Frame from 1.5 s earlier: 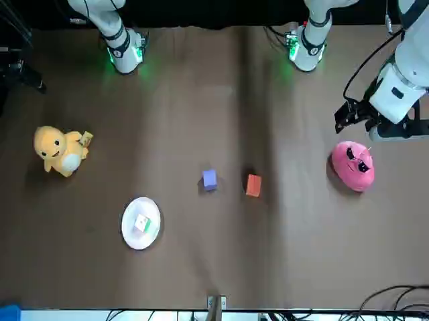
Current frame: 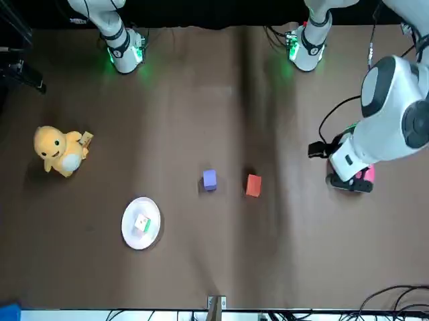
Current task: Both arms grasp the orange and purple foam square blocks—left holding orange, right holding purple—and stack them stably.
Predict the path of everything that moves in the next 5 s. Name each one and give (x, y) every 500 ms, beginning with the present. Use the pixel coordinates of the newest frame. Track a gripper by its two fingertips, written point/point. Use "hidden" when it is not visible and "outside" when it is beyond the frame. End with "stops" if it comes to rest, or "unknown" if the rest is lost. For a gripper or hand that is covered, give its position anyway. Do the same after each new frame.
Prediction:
left gripper: (44, 92)/(45, 86) (51, 92)/(52, 86) (57, 92)/(58, 85) (76, 96)/(77, 88) (138, 111)/(143, 102) (182, 120)/(187, 112) (206, 143)/(210, 136) (208, 167)/(210, 158) (207, 179)/(210, 164) (205, 191)/(210, 169) (206, 196)/(211, 171)
right gripper: (309, 148)/(310, 157) (305, 150)/(304, 167) (301, 151)/(297, 177) (295, 153)/(290, 185) (281, 159)/(278, 189) (266, 159)/(265, 186) (259, 163)/(259, 190) (256, 168)/(254, 193) (253, 170)/(252, 194) (251, 172)/(250, 194) (247, 173)/(246, 193)

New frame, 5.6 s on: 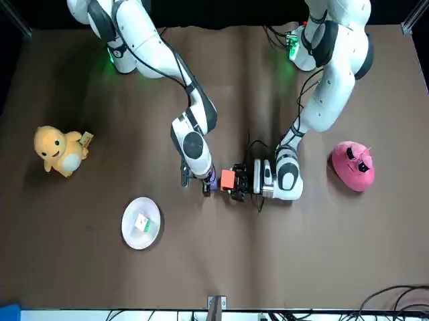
purple foam block: (210, 180) (207, 181) (216, 175) (225, 168) (226, 171) (225, 175) stops
left gripper: (208, 194)/(211, 172) (205, 194)/(209, 173) (211, 188)/(216, 167) (219, 182)/(224, 161) (221, 183)/(226, 163) (220, 186)/(226, 166) (220, 187)/(226, 167) (220, 188)/(226, 168) (220, 188)/(226, 168) (219, 190)/(226, 168) (219, 193)/(226, 166)

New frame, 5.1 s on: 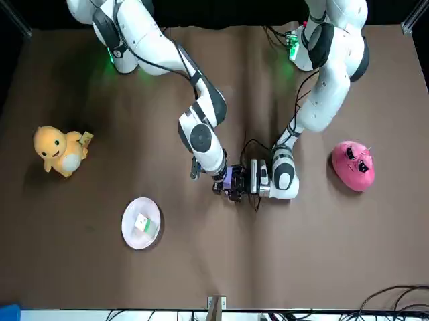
left gripper: (219, 193)/(226, 166) (218, 194)/(226, 166) (218, 195)/(225, 165) (217, 194)/(225, 164) (217, 192)/(225, 162) (216, 188)/(223, 161) (202, 201)/(206, 177) (168, 202)/(173, 187) (113, 185)/(119, 178) (57, 153)/(61, 148) (43, 132)/(46, 126)
right gripper: (223, 170)/(221, 189) (223, 170)/(221, 189) (223, 171)/(221, 189) (223, 171)/(221, 190) (225, 171)/(223, 193) (228, 171)/(224, 195) (232, 173)/(229, 197) (242, 178)/(239, 202) (256, 180)/(253, 206) (272, 179)/(273, 207) (288, 177)/(297, 204)

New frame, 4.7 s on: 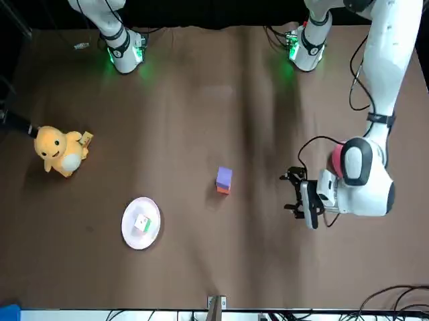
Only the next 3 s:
left gripper: (35, 137)/(38, 132) (49, 127)/(52, 122) (48, 121)/(50, 116) (44, 120)/(47, 115) (47, 118)/(49, 112) stops
right gripper: (280, 178)/(284, 207) (295, 176)/(308, 201) (316, 166)/(326, 183) (329, 147)/(333, 151) (332, 141)/(335, 146) (339, 141)/(342, 147) (349, 136)/(351, 142)

